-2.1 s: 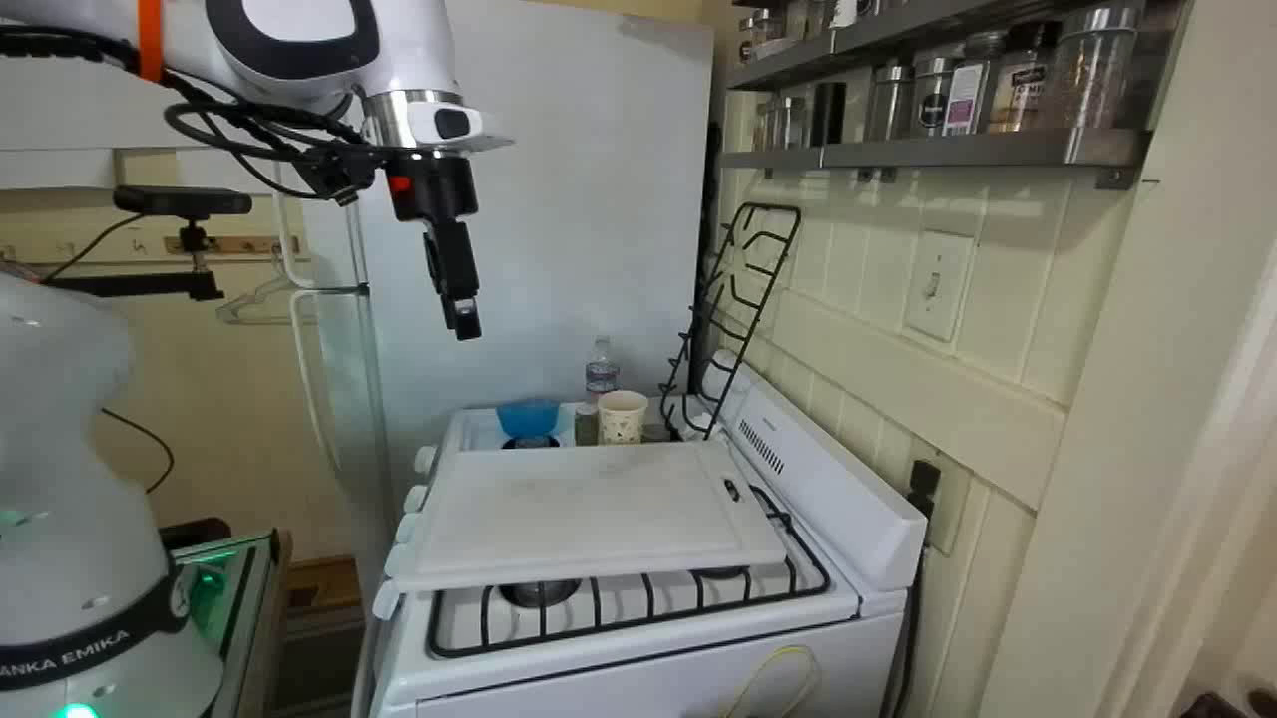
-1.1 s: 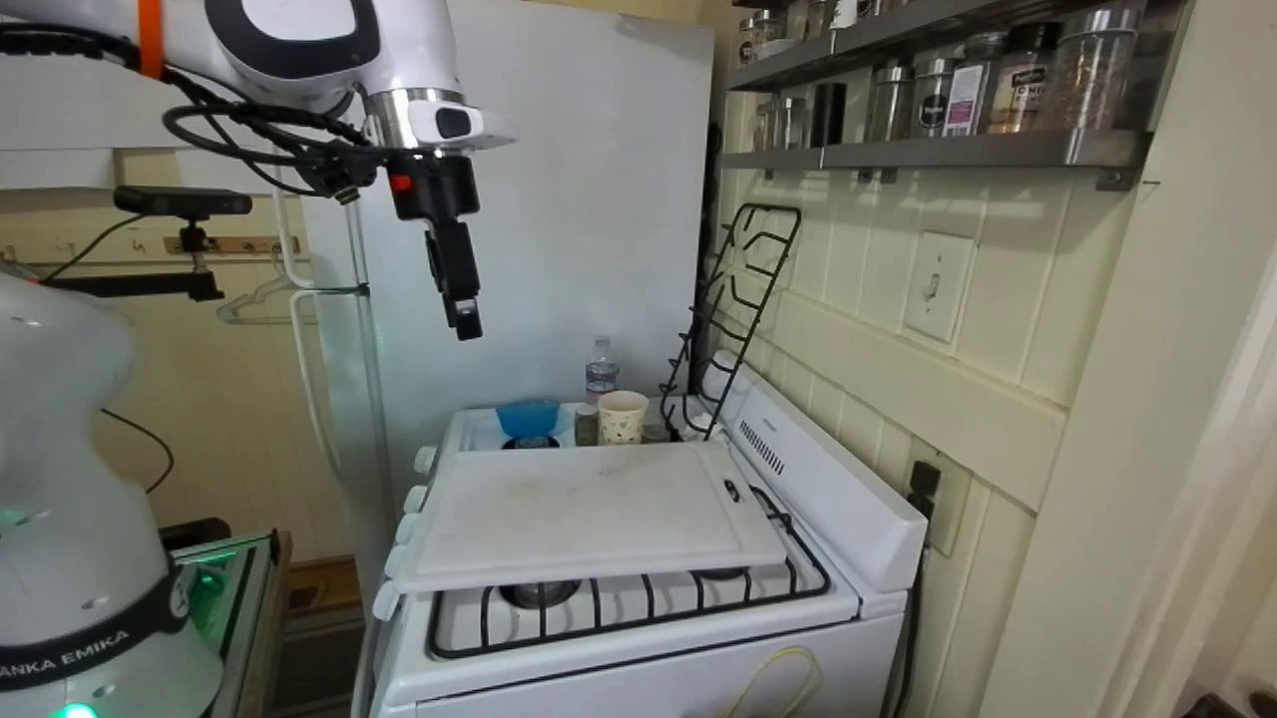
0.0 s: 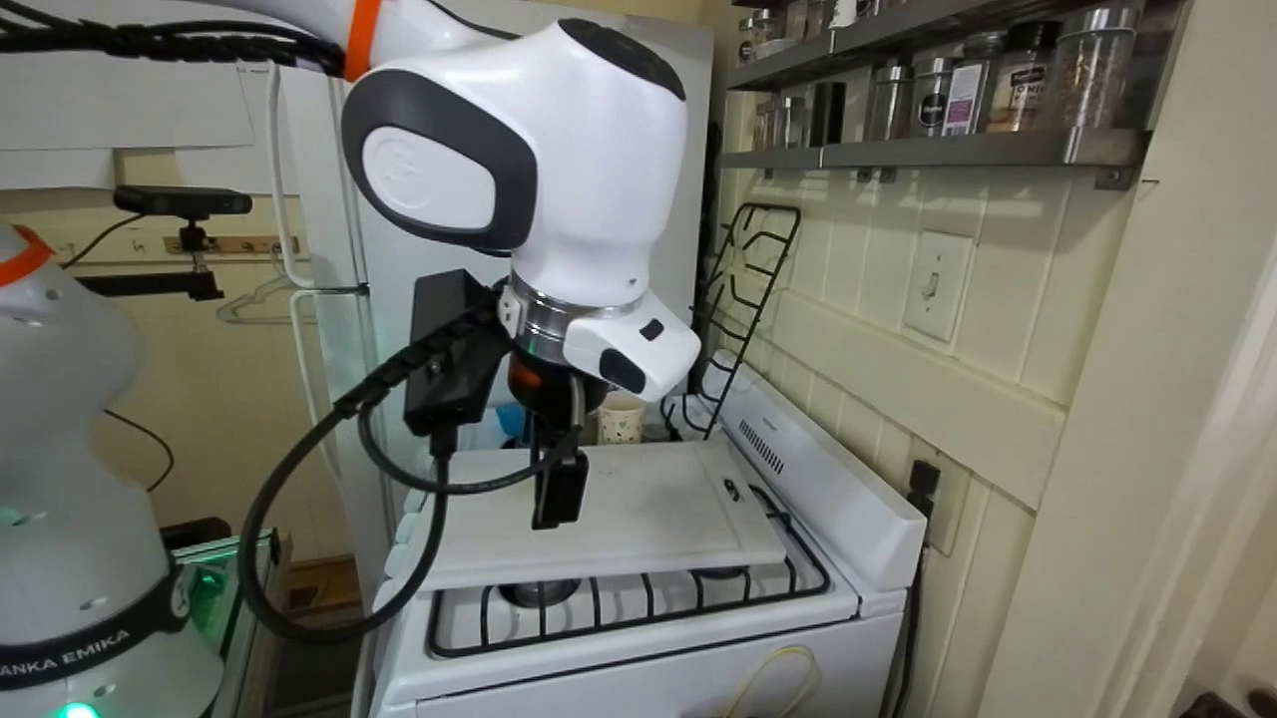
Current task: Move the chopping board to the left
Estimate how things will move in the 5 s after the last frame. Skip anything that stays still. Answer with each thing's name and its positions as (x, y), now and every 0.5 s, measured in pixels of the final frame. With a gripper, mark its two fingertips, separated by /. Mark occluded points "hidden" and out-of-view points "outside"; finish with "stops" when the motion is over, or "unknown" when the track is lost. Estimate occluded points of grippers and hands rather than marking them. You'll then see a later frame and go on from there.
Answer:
gripper: (545, 523)/(532, 445) (528, 536)/(518, 446) (511, 591)/(499, 484) (568, 646)/(566, 537) (580, 663)/(582, 554) (587, 618)/(573, 529) (607, 602)/(589, 522) (617, 599)/(601, 520) (626, 588)/(619, 513) (633, 589)/(632, 514) (632, 592)/(635, 518)

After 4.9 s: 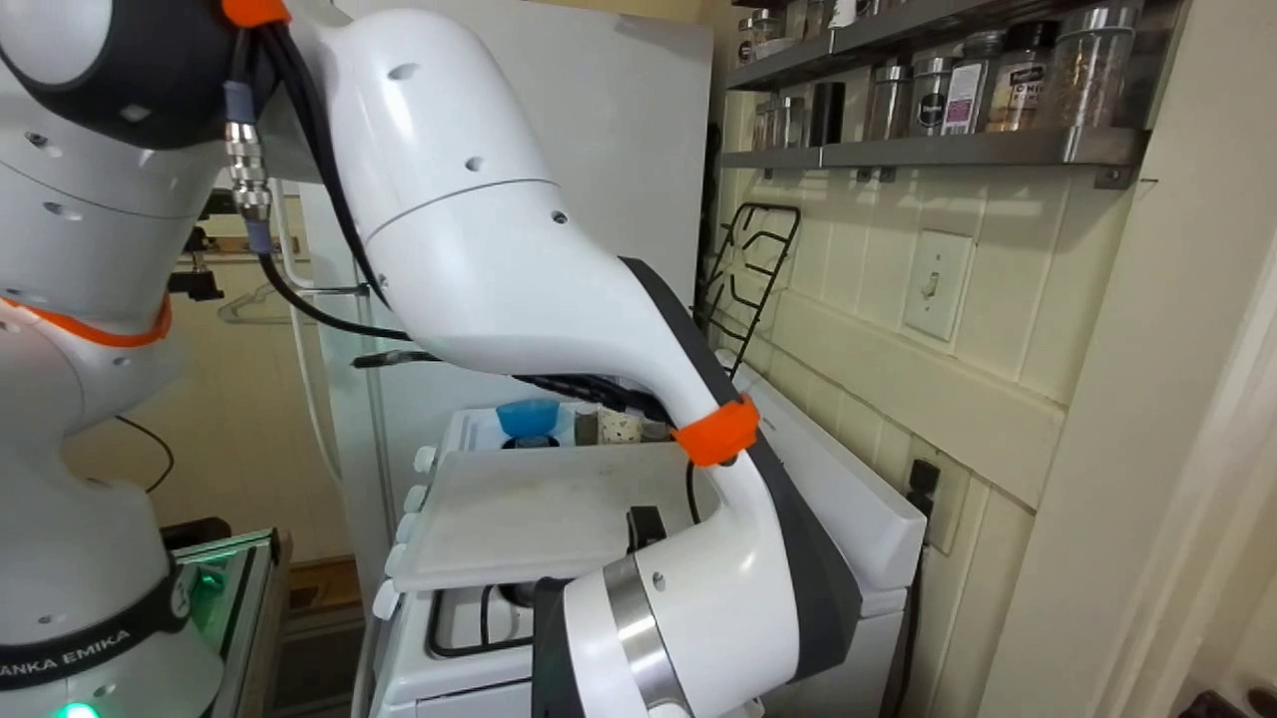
gripper: (632, 594)/(635, 520) (636, 593)/(638, 519) (609, 597)/(610, 522) (606, 580)/(588, 507) (618, 574)/(600, 500) (615, 577)/(608, 502) (621, 583)/(618, 508) (628, 567)/(627, 496) (609, 552)/(610, 484) (603, 524)/(596, 457) (595, 506)/(590, 468)

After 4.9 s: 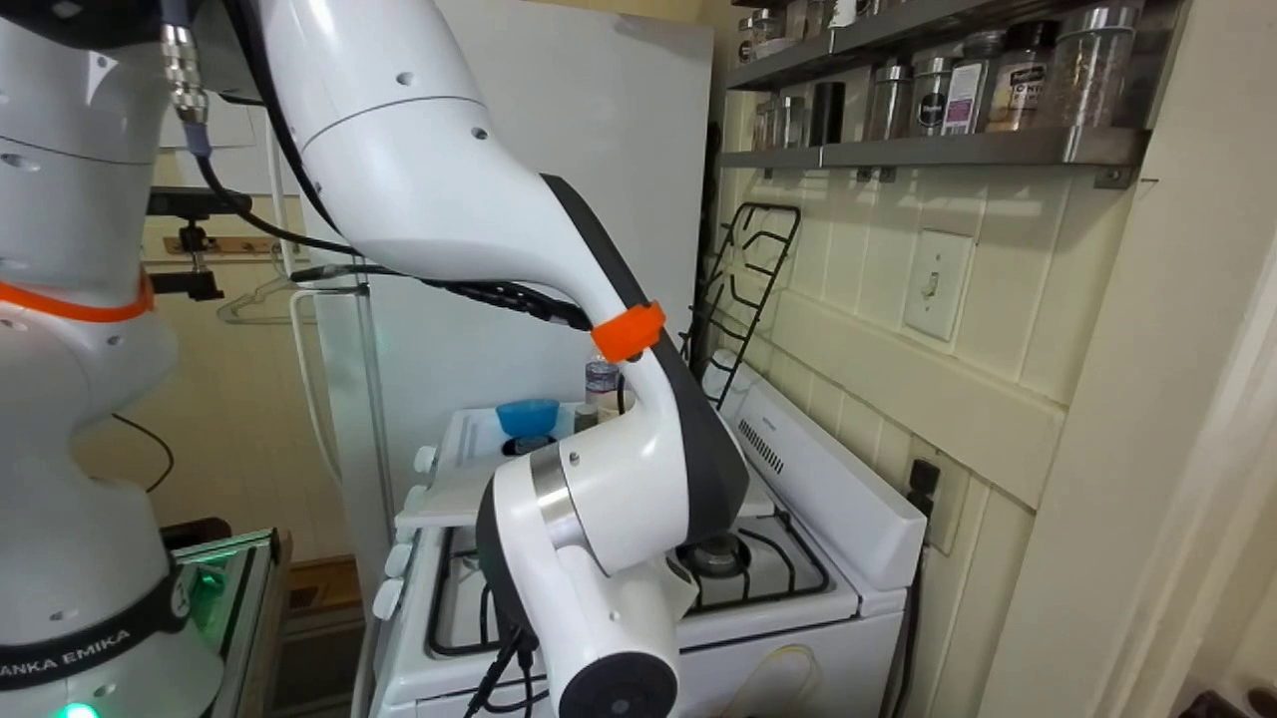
white chopping board: (581, 485) (578, 479) (575, 481) (572, 481) (569, 473) (570, 471) (583, 461) (597, 439) (597, 417) (595, 408) (602, 407)
gripper: (597, 510)/(591, 462) (592, 500)/(590, 487) (588, 503)/(587, 491) (565, 505)/(561, 491) (572, 489)/(568, 475) (577, 479)/(574, 465) (592, 475)/(590, 461) (627, 423)/(624, 411) (628, 382)/(625, 373) (623, 368)/(620, 360) (632, 369)/(628, 360)

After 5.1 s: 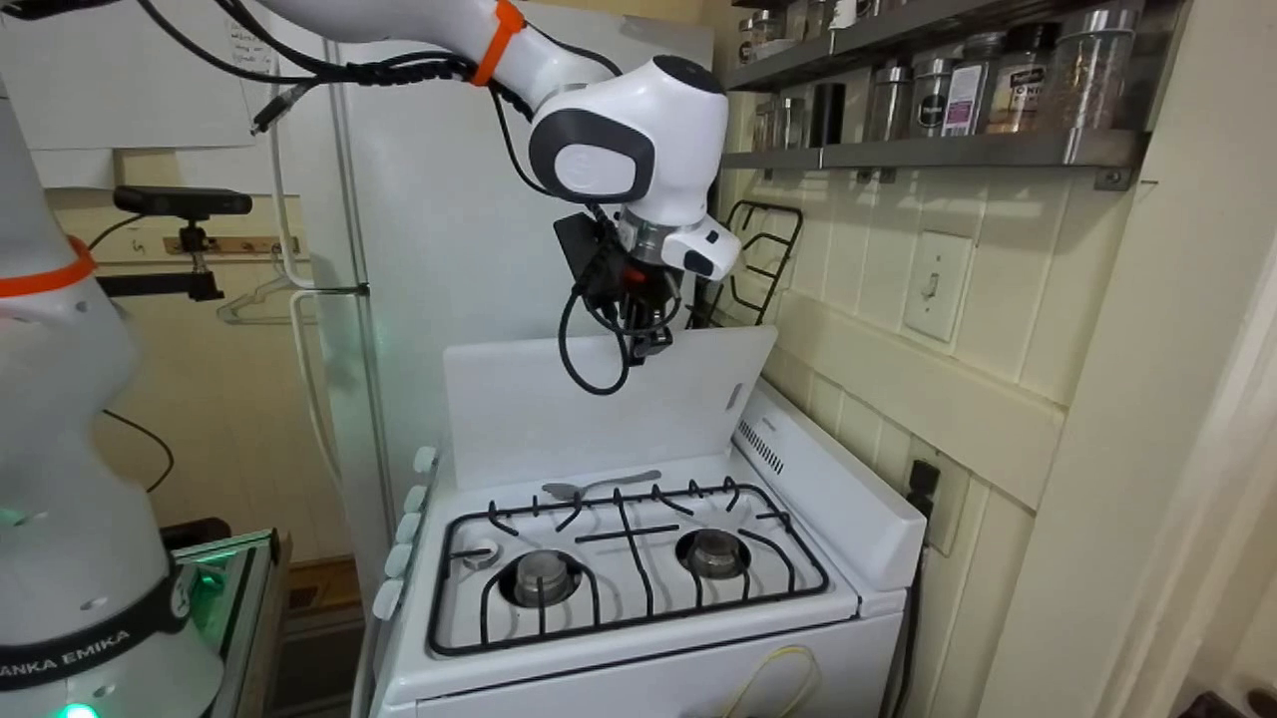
white chopping board: (605, 407) (603, 396) (603, 393) (602, 393) (600, 393) (599, 391) (598, 391) (598, 389) (613, 372) stops
gripper: (635, 364)/(631, 356) (631, 336)/(626, 331) (632, 333)/(627, 329) (633, 341)/(628, 337) (630, 341)/(625, 338) (626, 342)/(617, 337) (617, 343)/(612, 340) (613, 345)/(609, 342) (635, 318)/(631, 315) (645, 305)/(641, 301) (636, 320)/(631, 316)

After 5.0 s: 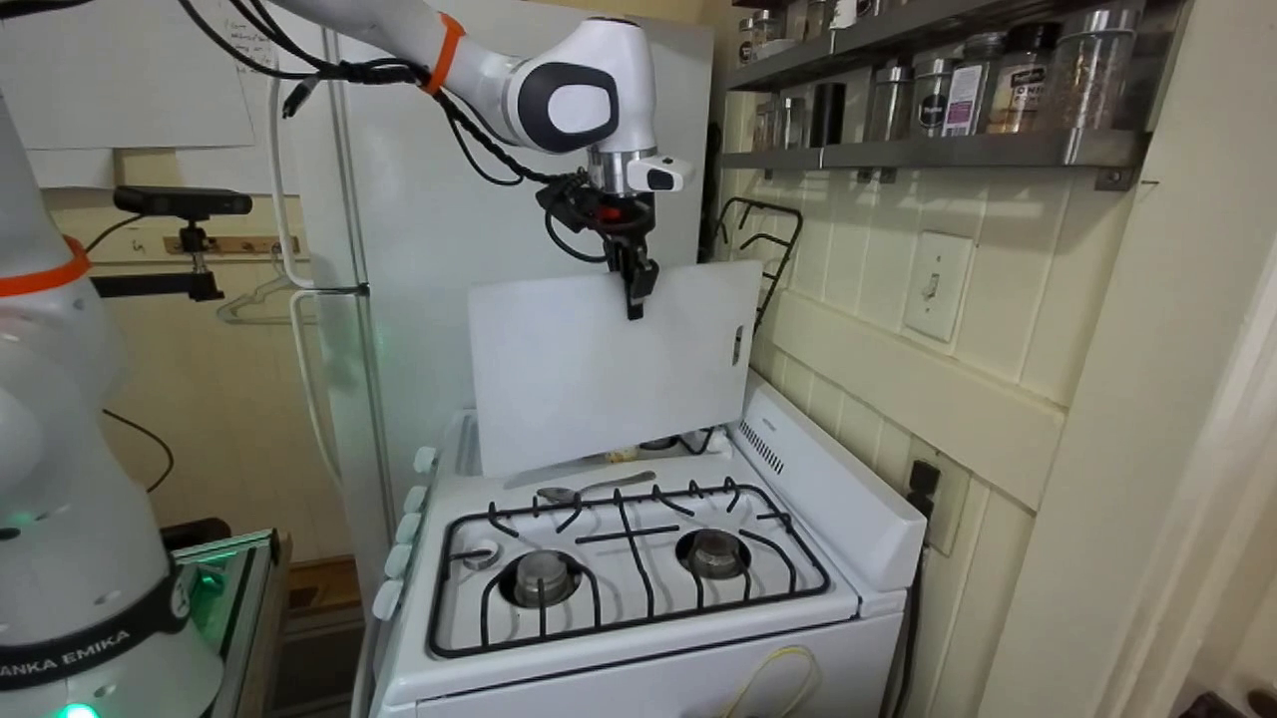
white chopping board: (617, 367) (599, 379) (581, 391) (583, 390) (611, 385) (585, 332) (560, 278) (563, 263) (564, 251) (560, 251) (563, 269)
gripper: (636, 320)/(631, 316) (598, 343)/(595, 340) (598, 344)/(595, 340) (599, 344)/(596, 340) (620, 333)/(618, 329) (604, 269)/(602, 268) (573, 221)/(571, 221) (571, 206)/(568, 206) (580, 195)/(577, 195) (575, 190)/(572, 189) (577, 210)/(574, 210)

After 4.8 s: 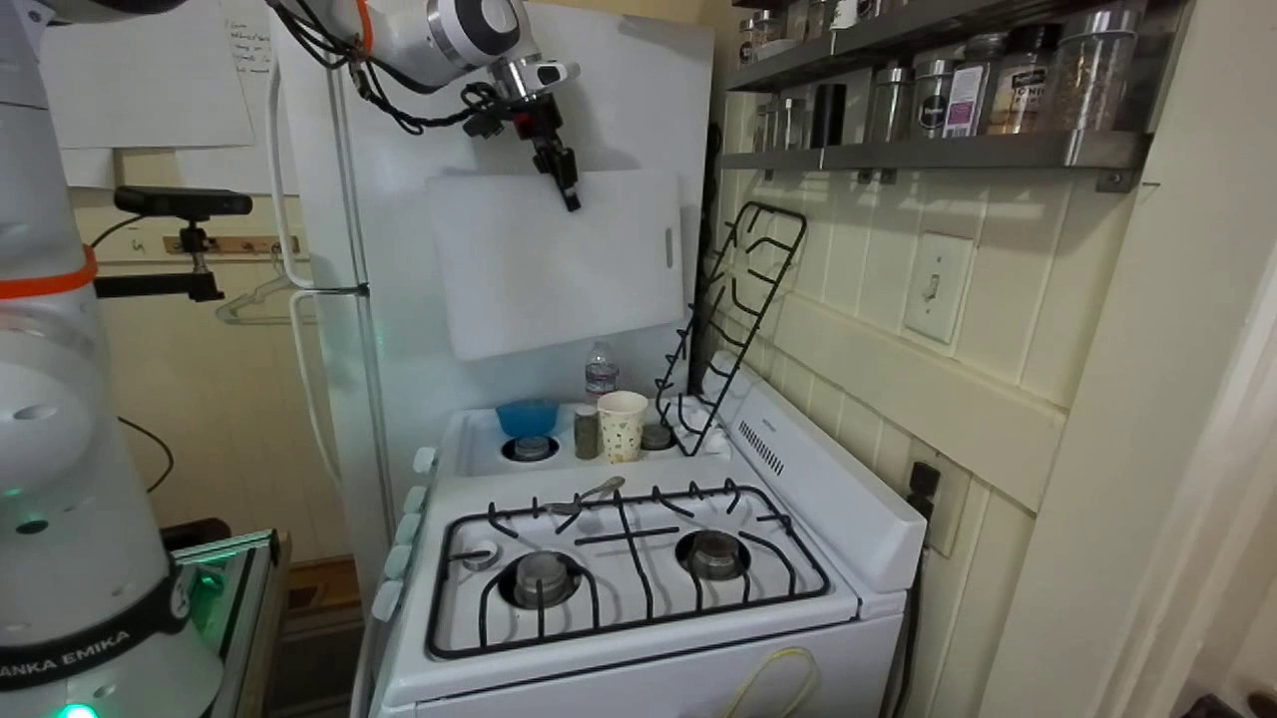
white chopping board: (563, 261) (563, 280) (566, 296) (570, 311) (574, 327) (567, 339) (548, 335) (541, 337) (551, 347) (555, 343) (552, 360)
blue bowl: (527, 419) (527, 419) (527, 419) (527, 419) (527, 419) (519, 414) (518, 420) (519, 429) (511, 444) stops
patterned paper cup: (623, 423) (623, 423) (623, 423) (623, 423) (623, 423) (623, 423) (623, 423) (628, 426) (650, 440) stops
clear water bottle: (603, 383) (603, 383) (603, 383) (604, 383) (604, 383) (605, 383) (605, 383) (606, 388) (611, 409) stops
gripper: (576, 209)/(573, 209) (577, 221)/(574, 221) (560, 247)/(557, 246) (581, 268)/(578, 267) (597, 284)/(594, 282) (590, 293)/(588, 291) (575, 292)/(573, 290) (563, 293)/(562, 292) (563, 301)/(563, 300) (572, 299)/(571, 299) (583, 284)/(578, 285)

